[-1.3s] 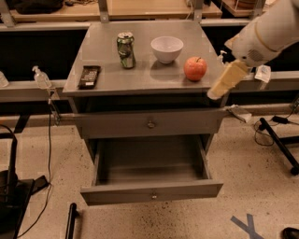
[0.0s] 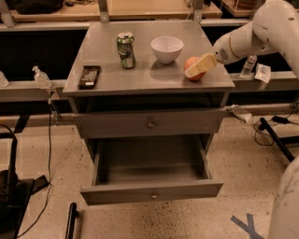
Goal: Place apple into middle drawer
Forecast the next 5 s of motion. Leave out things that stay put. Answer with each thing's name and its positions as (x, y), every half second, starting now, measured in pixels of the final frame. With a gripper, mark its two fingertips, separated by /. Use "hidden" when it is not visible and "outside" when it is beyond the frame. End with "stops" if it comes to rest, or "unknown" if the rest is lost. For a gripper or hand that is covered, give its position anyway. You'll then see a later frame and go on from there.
red apple: (195, 69) (196, 69) (197, 67) (201, 66) (211, 66) (216, 82) (208, 98) (208, 118) (207, 128) (205, 138) (203, 148)
robot gripper with yellow fingers: (187, 75)/(213, 47) (182, 74)/(206, 51) (182, 72)/(197, 56) (189, 71)/(196, 59) (200, 73)/(207, 56) (204, 90)/(210, 71) (197, 106)/(203, 89) (197, 126)/(203, 106) (197, 136)/(202, 116) (196, 146)/(199, 127) (196, 157)/(197, 138)

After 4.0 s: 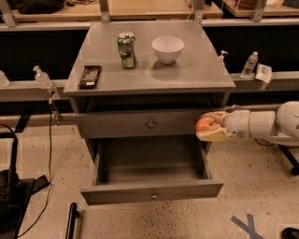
red apple: (207, 128) (205, 138) (203, 148) (203, 153) (201, 155) (196, 158) (191, 161) (186, 162) (184, 163) (182, 163) (181, 163)
robot gripper with yellow fingers: (197, 136)/(202, 116) (196, 146)/(199, 127) (196, 157)/(197, 138) (197, 162)/(196, 143) (196, 164)/(194, 145) (191, 167)/(190, 148) (185, 170)/(185, 152) (180, 171)/(180, 153) (178, 172)/(178, 154) (177, 172)/(176, 154) (175, 173)/(175, 152)

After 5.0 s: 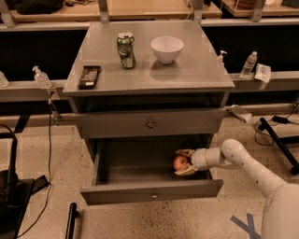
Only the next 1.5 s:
red apple: (181, 163) (175, 168) (168, 173) (164, 176)
robot gripper with yellow fingers: (175, 173)/(175, 152) (178, 175)/(178, 148) (180, 178)/(182, 144) (182, 179)/(184, 141)

